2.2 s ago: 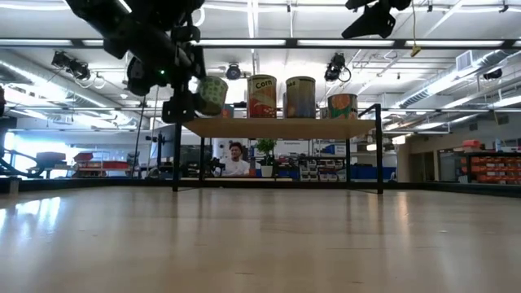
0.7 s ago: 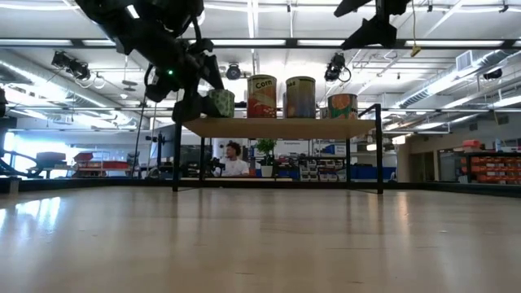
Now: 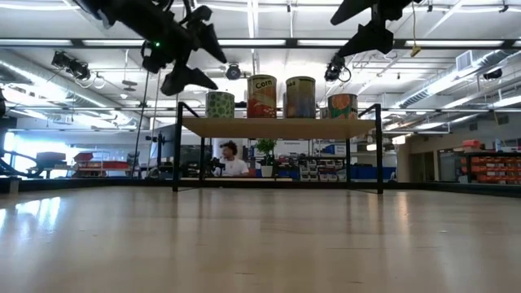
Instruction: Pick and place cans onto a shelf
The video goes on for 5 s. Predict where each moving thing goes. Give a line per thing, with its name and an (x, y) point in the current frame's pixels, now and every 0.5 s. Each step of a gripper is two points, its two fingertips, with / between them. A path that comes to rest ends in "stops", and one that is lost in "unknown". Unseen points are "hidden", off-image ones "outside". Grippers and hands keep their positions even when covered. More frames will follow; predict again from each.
robot's left gripper: (218, 88)/(225, 63) (226, 70)/(233, 64) (227, 86)/(227, 85) (221, 96)/(222, 96) (221, 89)/(221, 89) (212, 102)/(212, 102) (217, 85)/(217, 85) (230, 25)/(230, 25) (232, 17)/(233, 16) outside outside
robot's right gripper: (333, 24)/(339, 55) (341, 9)/(341, 43) outside/(339, 9) outside/(340, 13) outside/(340, 13) outside/(341, 14) outside/(334, 3) outside outside outside outside

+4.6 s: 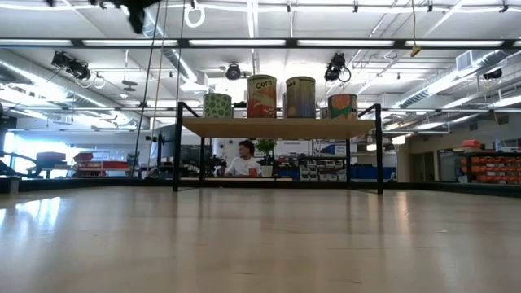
robot's left gripper: outside (143, 9)/(142, 7) (119, 17)/(117, 14) outside outside (133, 39)/(131, 37) (132, 74)/(130, 72) (132, 72)/(130, 71) (133, 66)/(132, 64) stops
robot's right gripper: outside outside outside (434, 2)/(418, 18) (434, 2)/(418, 18) (433, 0)/(418, 16) (423, 49)/(410, 62) (418, 64)/(407, 76) stops

